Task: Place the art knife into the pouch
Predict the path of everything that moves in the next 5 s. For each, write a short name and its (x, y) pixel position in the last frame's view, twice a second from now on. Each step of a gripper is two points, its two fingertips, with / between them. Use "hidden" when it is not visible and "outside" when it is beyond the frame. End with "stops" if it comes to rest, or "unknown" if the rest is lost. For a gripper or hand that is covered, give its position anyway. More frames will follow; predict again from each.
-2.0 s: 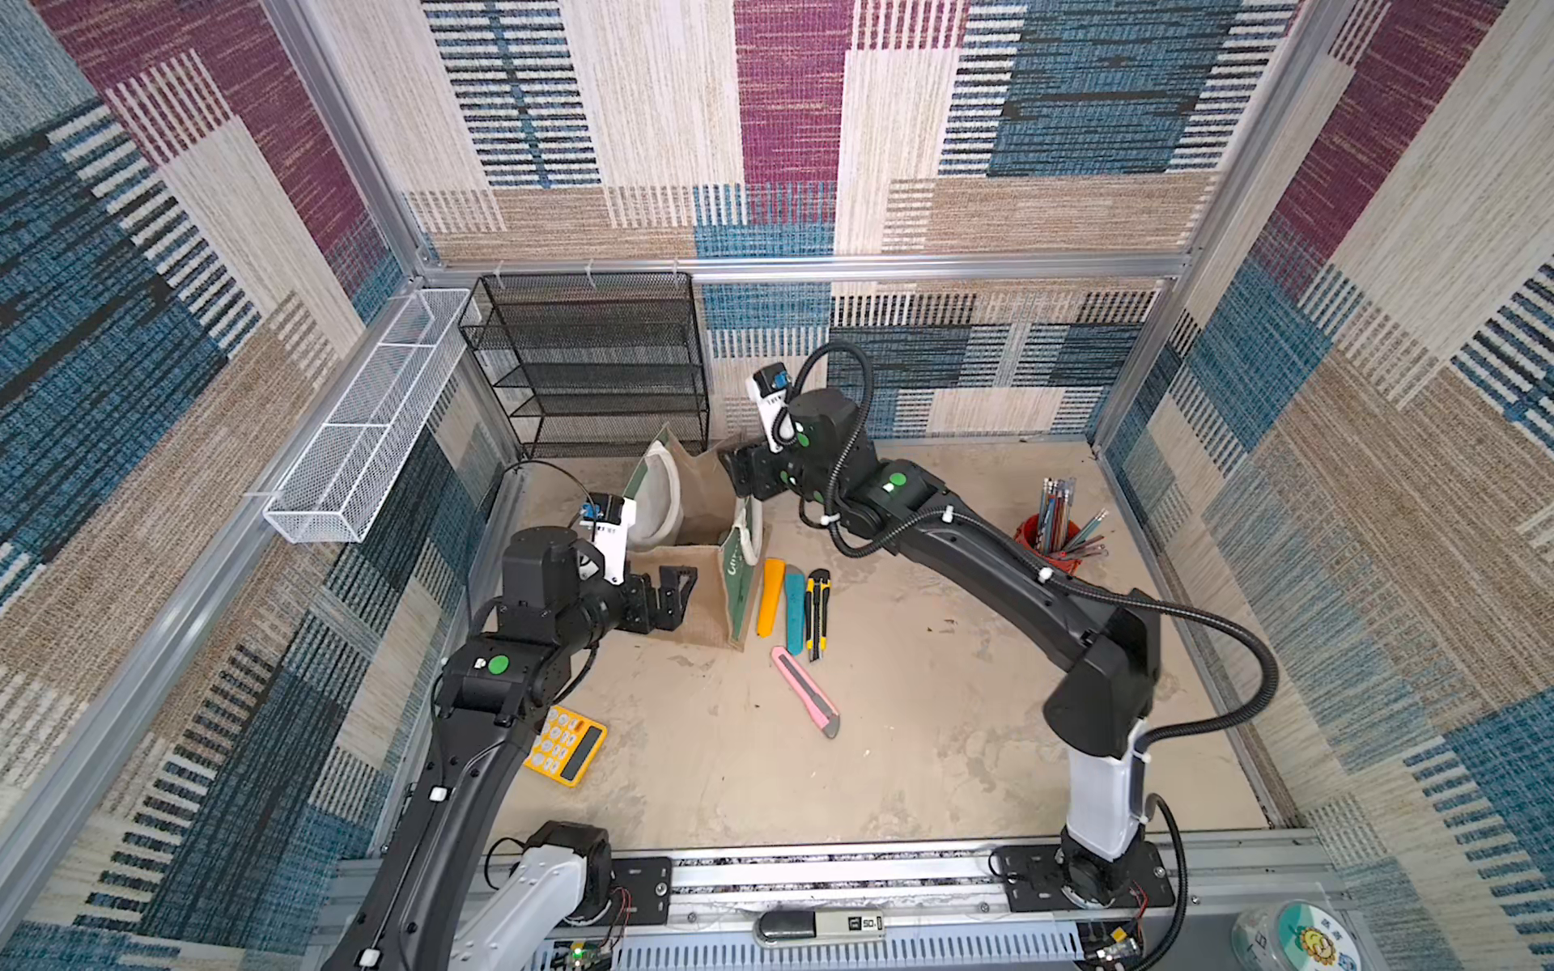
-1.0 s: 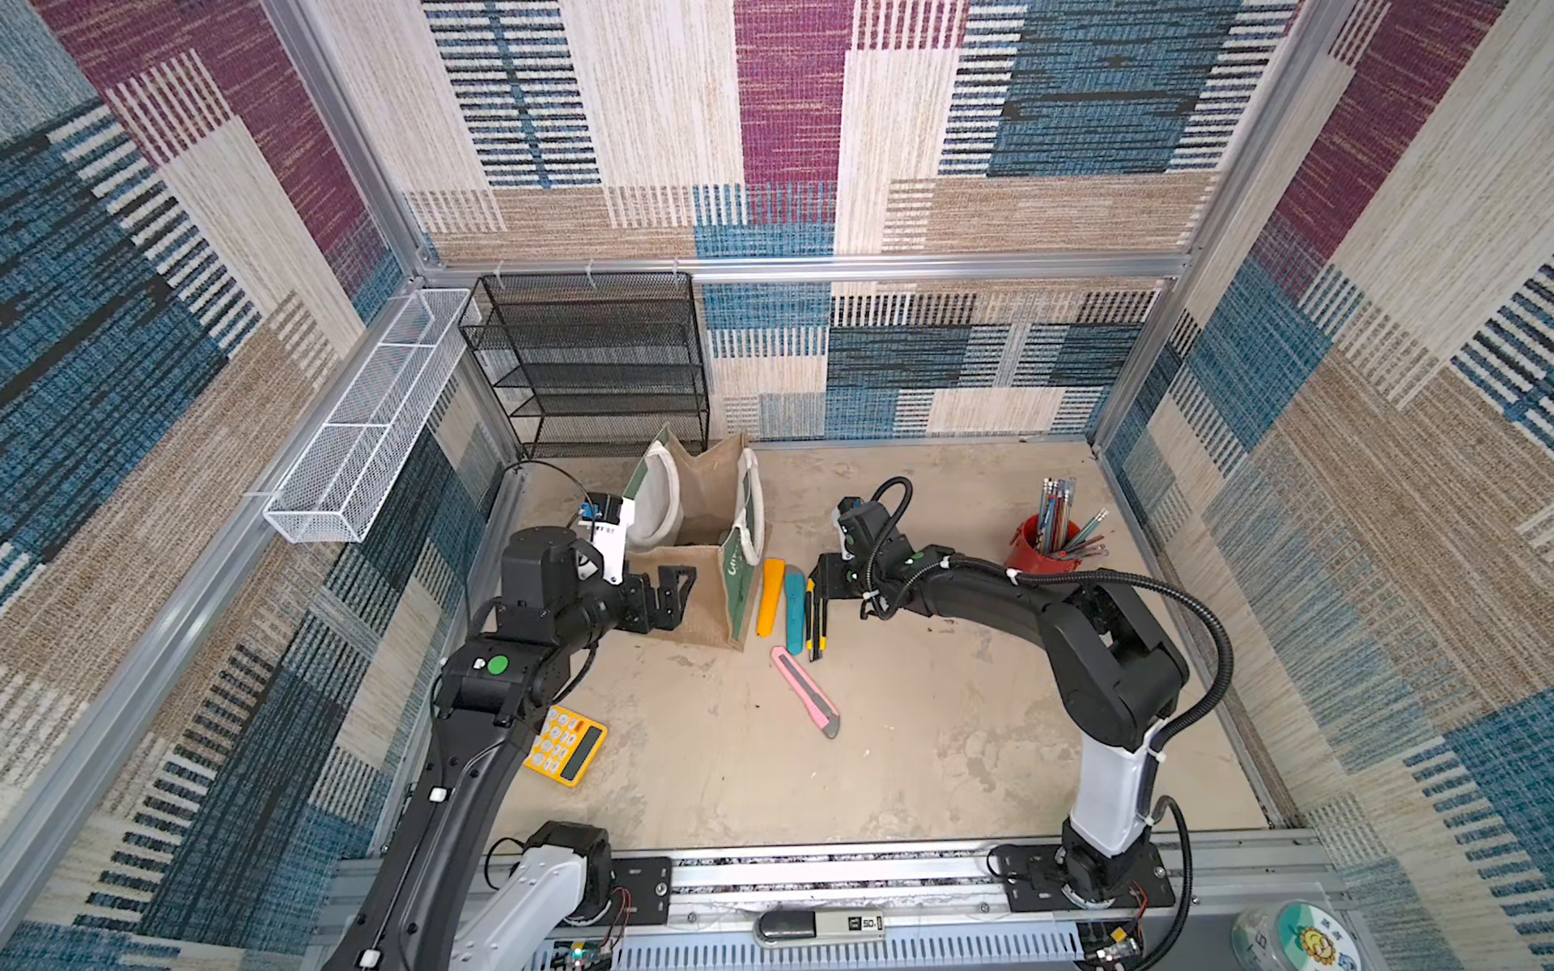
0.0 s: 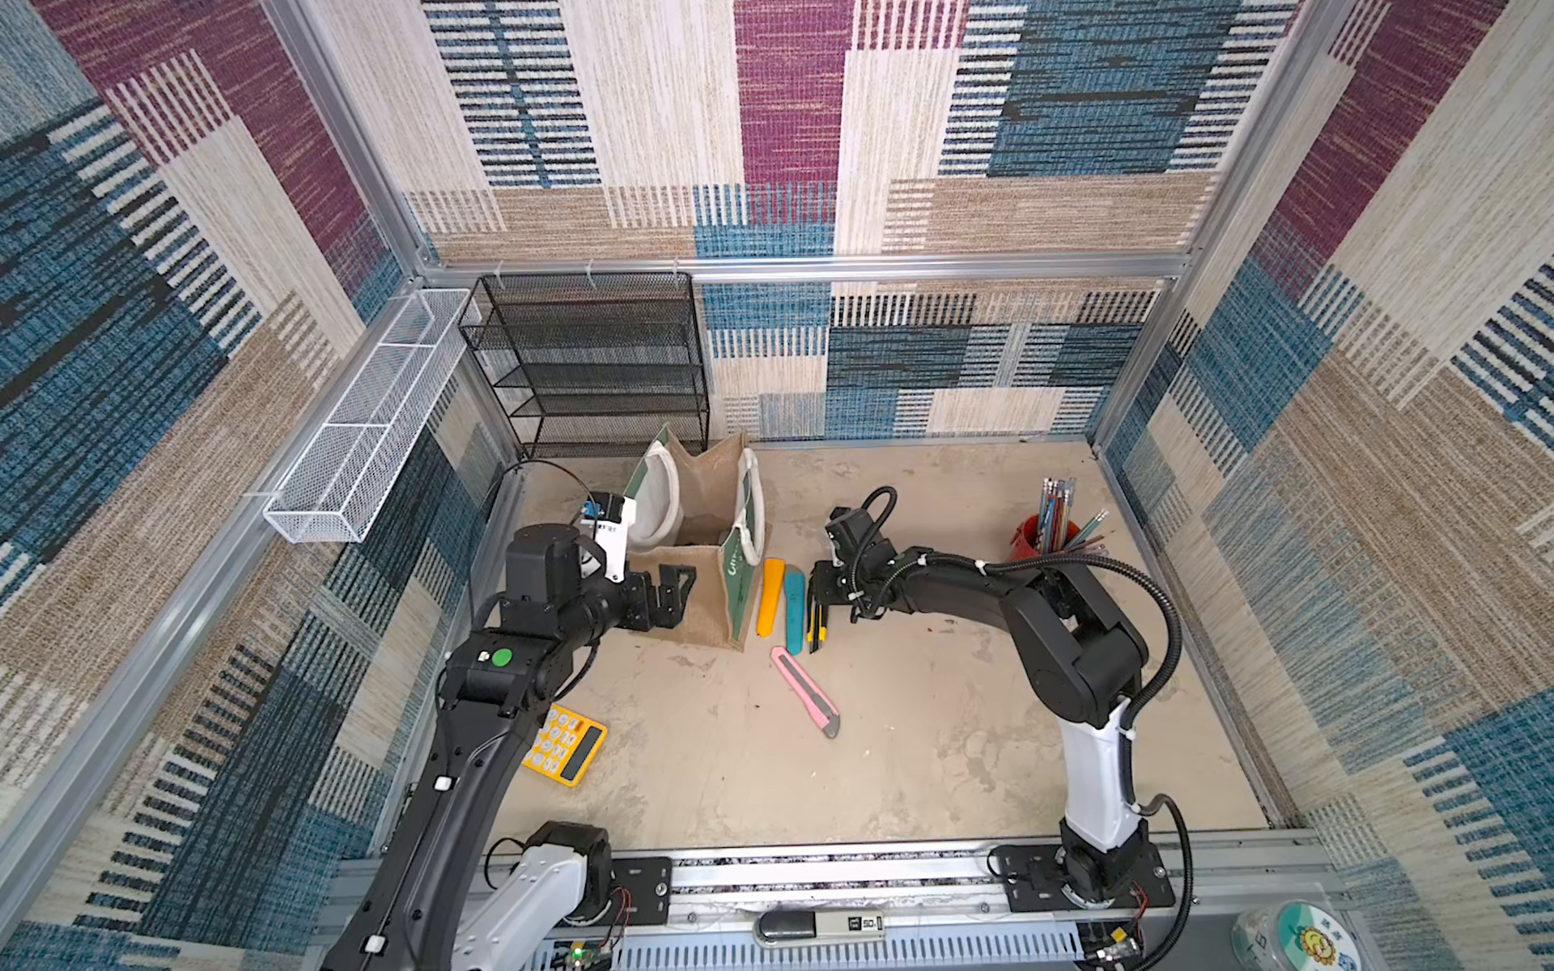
black and yellow utility knife: (818, 609) (829, 604) (840, 599) (851, 594) (844, 570) (837, 545) (821, 516) (784, 478) (716, 467) (696, 475) (682, 495)
robot's right gripper: (813, 585)/(833, 585) (821, 581)/(831, 581) (829, 573)/(838, 573) (843, 574)/(852, 575) (849, 575)/(859, 575) (840, 540)/(850, 541) (809, 489)/(818, 489) (768, 450)/(777, 449) (699, 439)/(707, 438) (674, 449)/(682, 448) (669, 472)/(689, 468)

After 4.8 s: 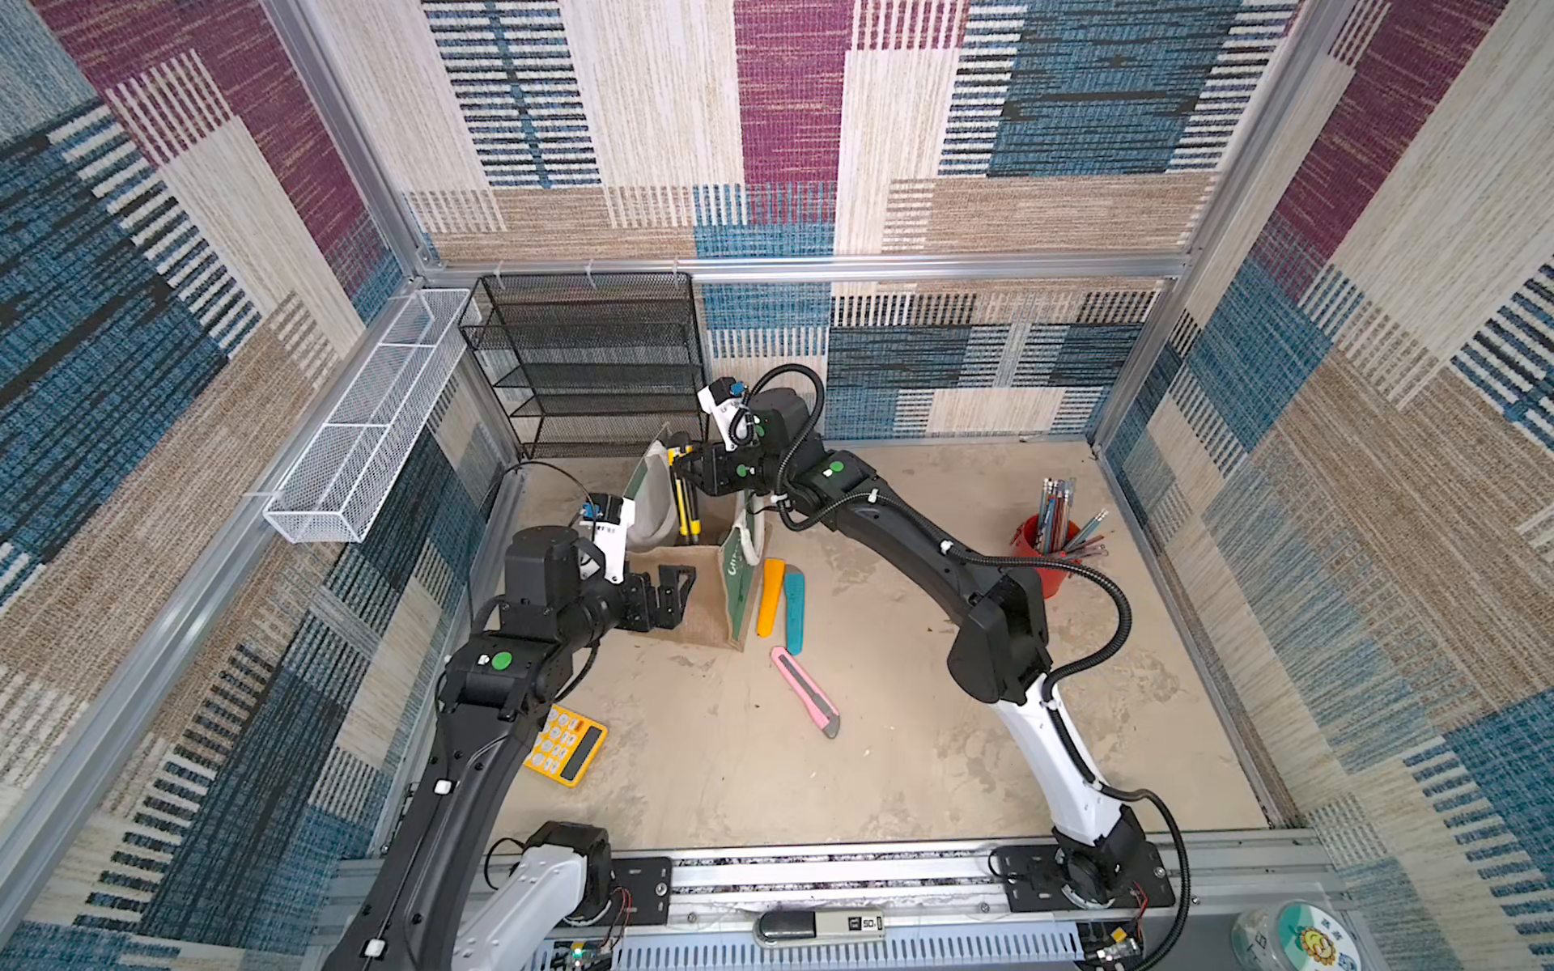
robot's left gripper: (629, 566)/(693, 573) (629, 566)/(693, 573) (644, 566)/(706, 577) (689, 575)/(743, 591) (737, 601)/(788, 612) (739, 636)/(788, 645) (747, 618)/(793, 626) stops
robot's right gripper: (673, 465)/(683, 463) (667, 458)/(699, 450) (724, 464)/(769, 453) (828, 552)/(882, 550) (843, 613)/(896, 608) (835, 665)/(865, 661) (821, 695)/(841, 691) (820, 707)/(838, 703) (815, 713)/(833, 710) (806, 709)/(824, 704) (804, 708)/(822, 703)

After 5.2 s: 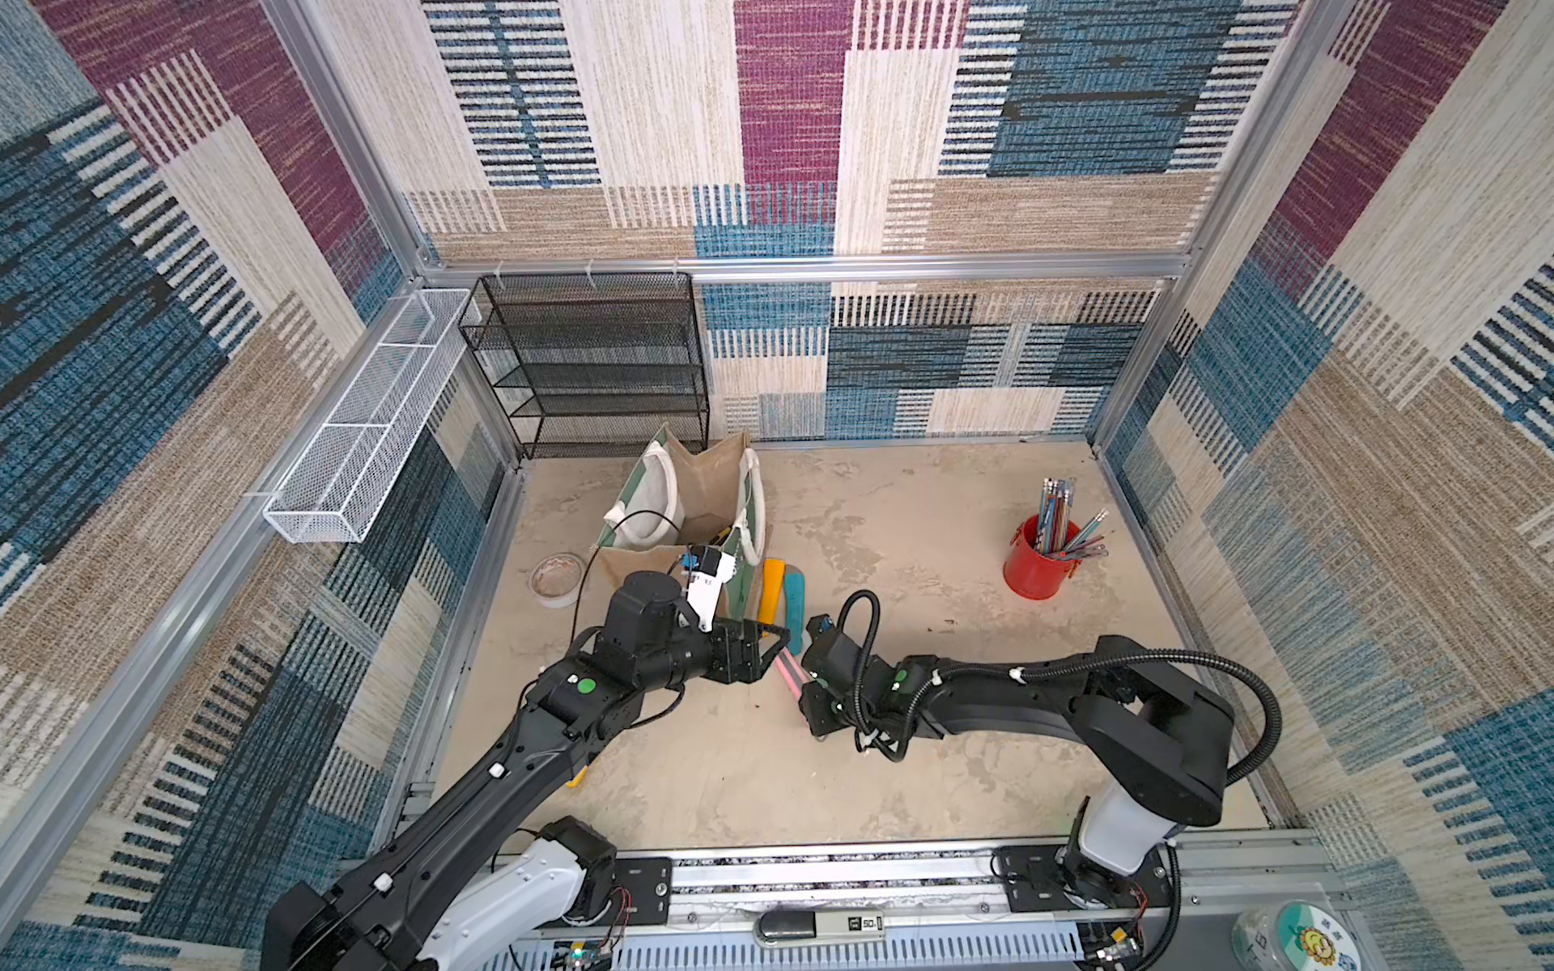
pink utility knife: (799, 689) hidden hidden hidden hidden hidden hidden (816, 638) (789, 522) (690, 439) (668, 459)
robot's left gripper: (743, 627)/(788, 635) (735, 632)/(782, 641) (735, 633)/(782, 642) (732, 633)/(780, 642) (732, 633)/(780, 642) (728, 635)/(778, 643) (728, 636)/(777, 644) (731, 633)/(780, 640) (724, 592)/(774, 602) (680, 584)/(740, 601) (668, 583)/(733, 602)
robot's right gripper: (804, 707)/(824, 701) (809, 702)/(831, 696) (807, 698)/(829, 692) (805, 694)/(823, 689) (801, 691)/(819, 686) (814, 698)/(829, 694) (824, 699)/(833, 697) (814, 661)/(823, 659) (786, 551)/(795, 549) (687, 464)/(696, 461) (660, 482)/(687, 472)

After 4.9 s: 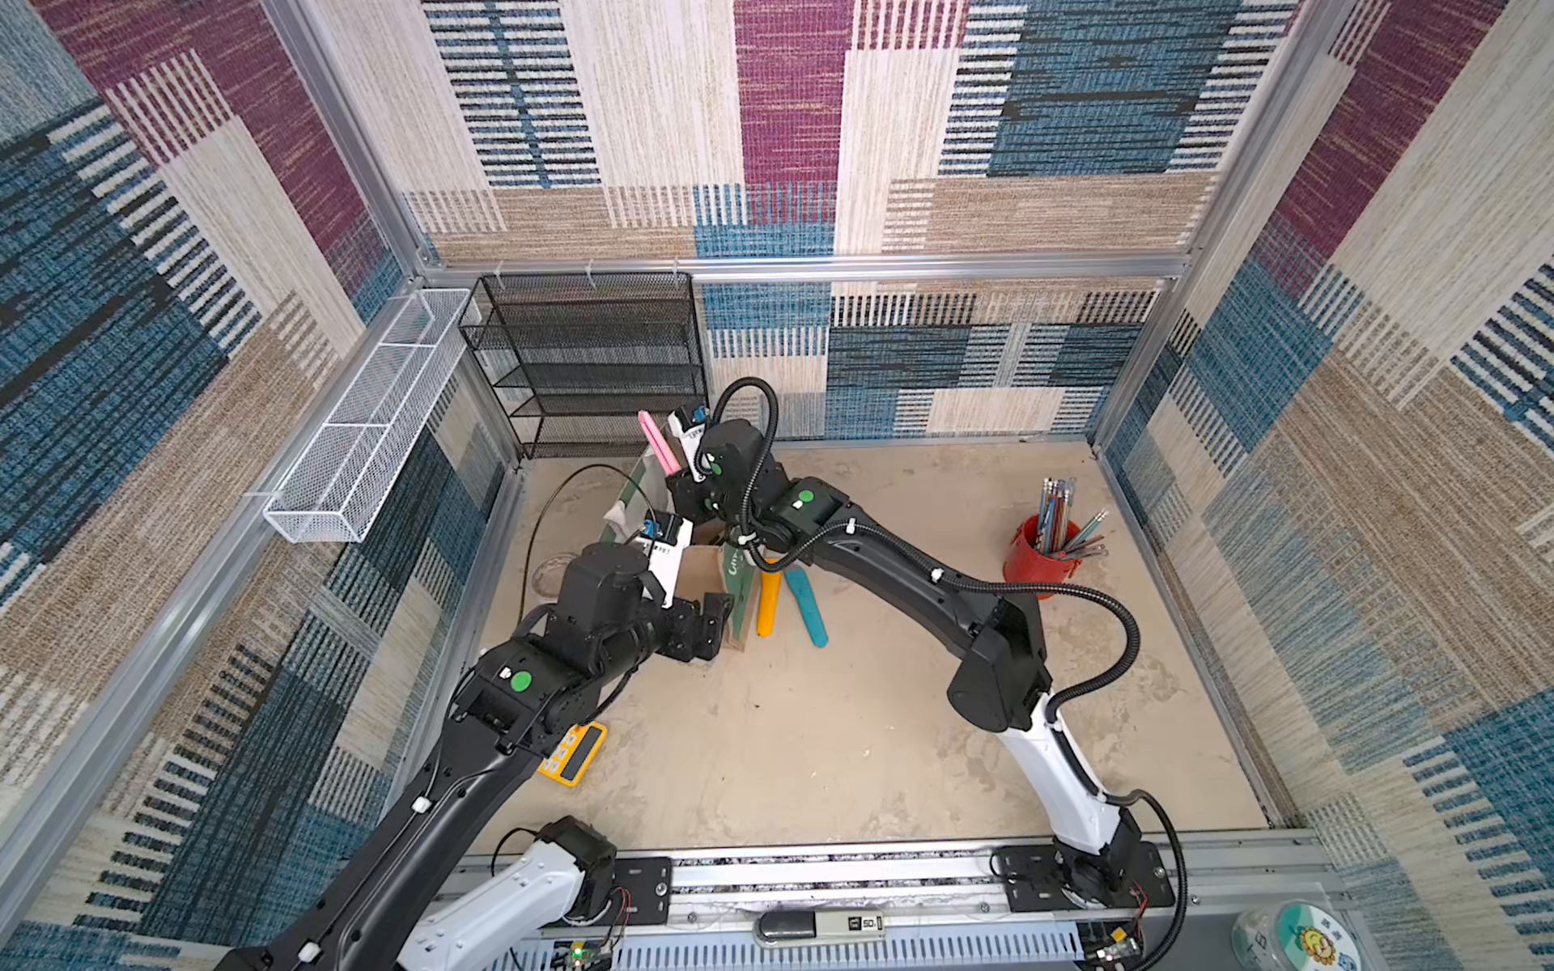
robot's left gripper: (669, 583)/(732, 601) (671, 579)/(739, 599) (686, 569)/(752, 590) (733, 570)/(791, 588) (746, 577)/(798, 595) (738, 574)/(791, 597) stops
robot's right gripper: (668, 479)/(677, 476) (673, 472)/(731, 449) (771, 447)/(834, 436) (828, 513)/(881, 511) (800, 563)/(830, 560) (796, 577)/(819, 574) (793, 579)/(814, 576) (795, 580)/(811, 577) (795, 581)/(810, 578) (802, 585)/(810, 584) (817, 589)/(825, 588)

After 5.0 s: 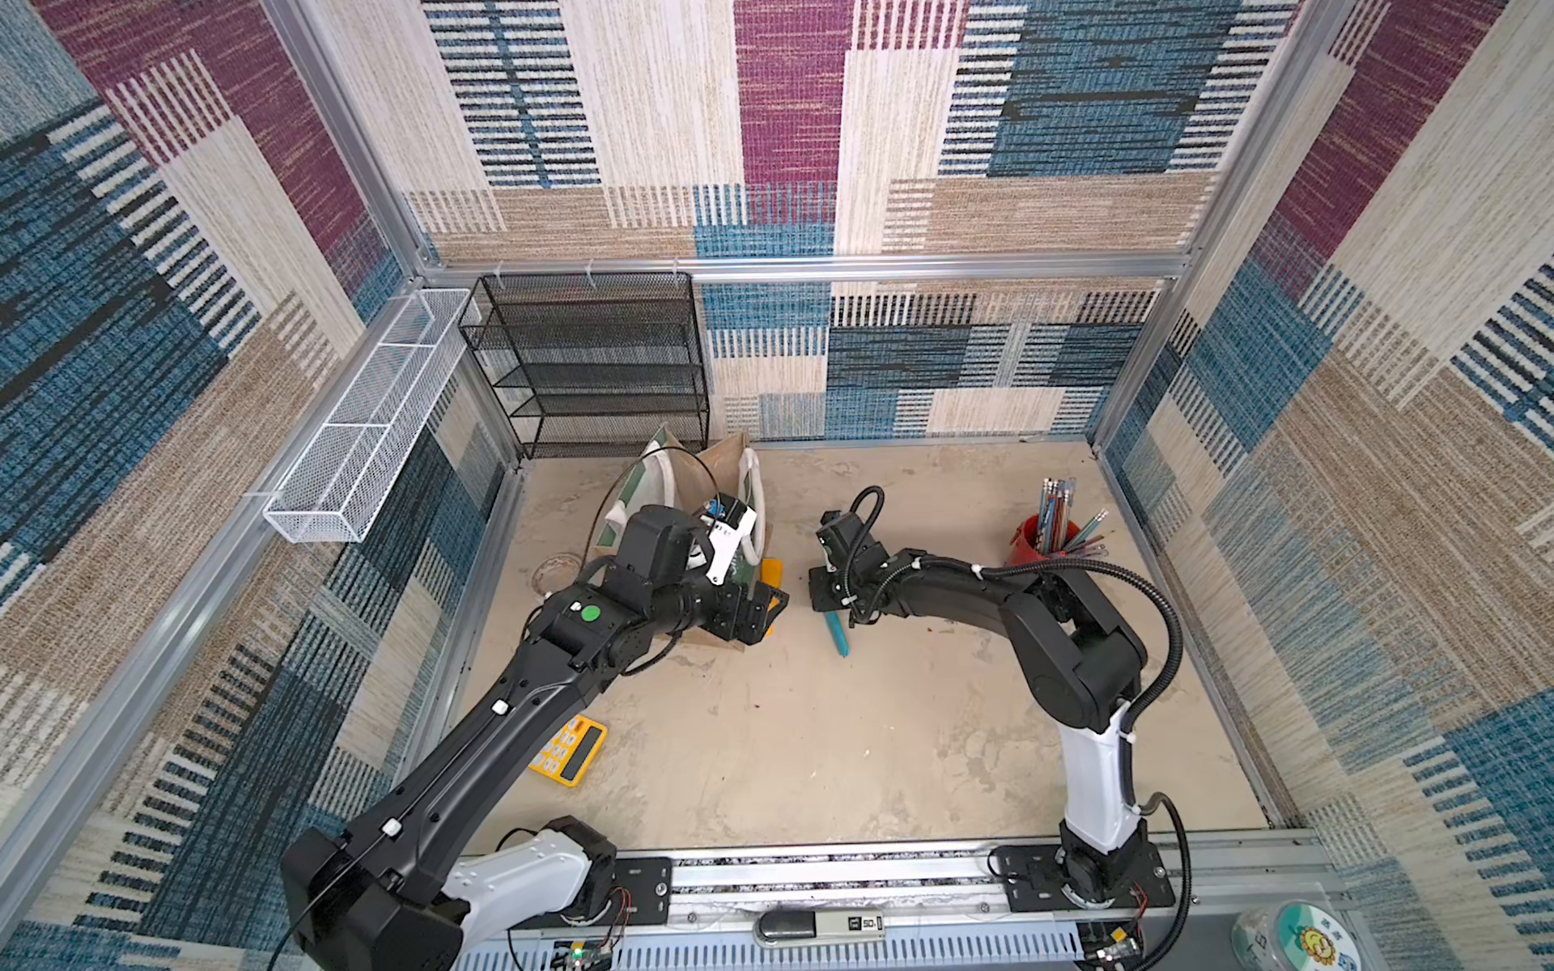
teal utility knife: (833, 614) (848, 610) (857, 593) (800, 545) (740, 495) (697, 461) hidden hidden hidden hidden hidden
robot's left gripper: (733, 576)/(787, 601) (730, 576)/(785, 600) (726, 572)/(782, 598) (668, 582)/(731, 593) (673, 579)/(719, 574) (668, 573)/(715, 570) (664, 565)/(713, 562) (655, 565)/(707, 560) stops
robot's right gripper: (815, 589)/(824, 588) (831, 581)/(840, 580) (840, 559)/(848, 559) (796, 504)/(804, 503) (714, 441)/(721, 439) (670, 436)/(687, 433) (671, 431)/(717, 420) (764, 425)/(819, 414) (835, 502)/(888, 508) (811, 561)/(841, 566) (781, 569)/(802, 572)

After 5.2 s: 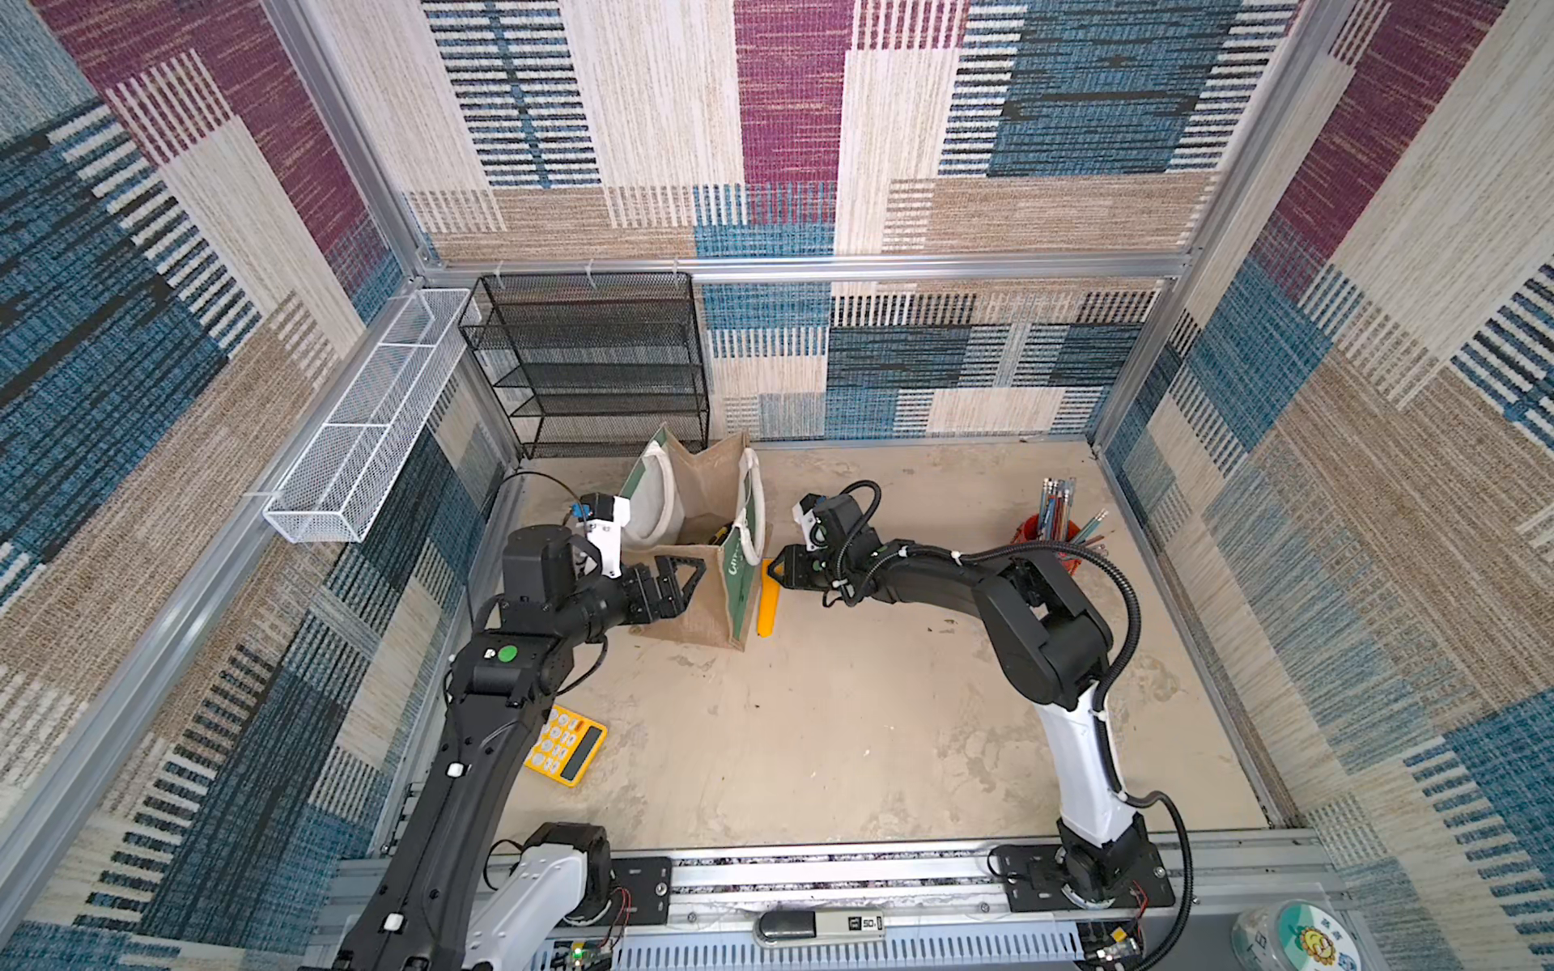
orange utility knife: (770, 597) (767, 597) (770, 597) (773, 596) (784, 591) (795, 588) (803, 591) (806, 592) (817, 599) (827, 587) (838, 578)
robot's right gripper: (769, 569)/(787, 571) (760, 571)/(776, 571) (751, 572)/(772, 570) (756, 571)/(774, 570) (780, 565)/(802, 563) (787, 563)/(809, 560) (795, 564)/(819, 560) (799, 566)/(817, 563) (803, 572)/(822, 569) (811, 558)/(830, 555) (828, 531)/(848, 529)

